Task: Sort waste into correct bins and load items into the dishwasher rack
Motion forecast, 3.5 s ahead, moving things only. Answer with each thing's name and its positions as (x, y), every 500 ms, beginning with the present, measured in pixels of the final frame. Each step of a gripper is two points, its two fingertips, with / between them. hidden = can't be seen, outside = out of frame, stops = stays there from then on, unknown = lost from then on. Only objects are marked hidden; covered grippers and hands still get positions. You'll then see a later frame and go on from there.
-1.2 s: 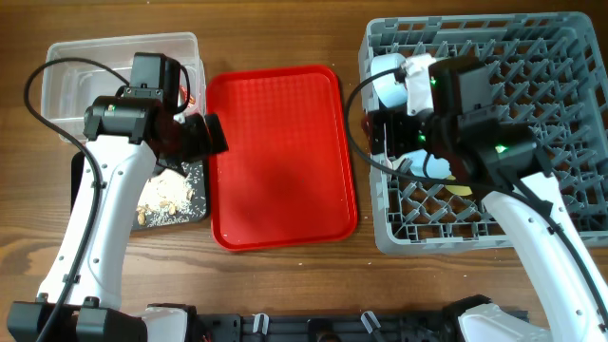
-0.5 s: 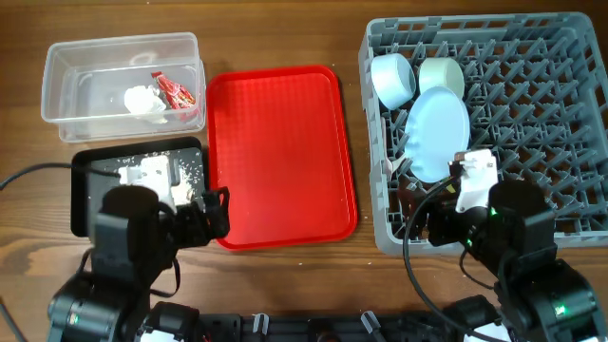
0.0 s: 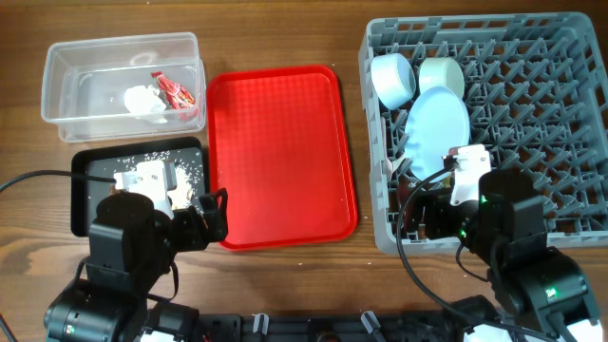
robot's left gripper: (172, 197)/(225, 192) (173, 197)/(225, 192) (173, 197)/(225, 192) (173, 198)/(225, 192) (165, 193)/(217, 189) (167, 175)/(217, 178) (172, 181)/(221, 184) (172, 181)/(221, 184)
robot's right gripper: (400, 188)/(450, 180) (432, 166)/(486, 158) (420, 178)/(471, 171) stops

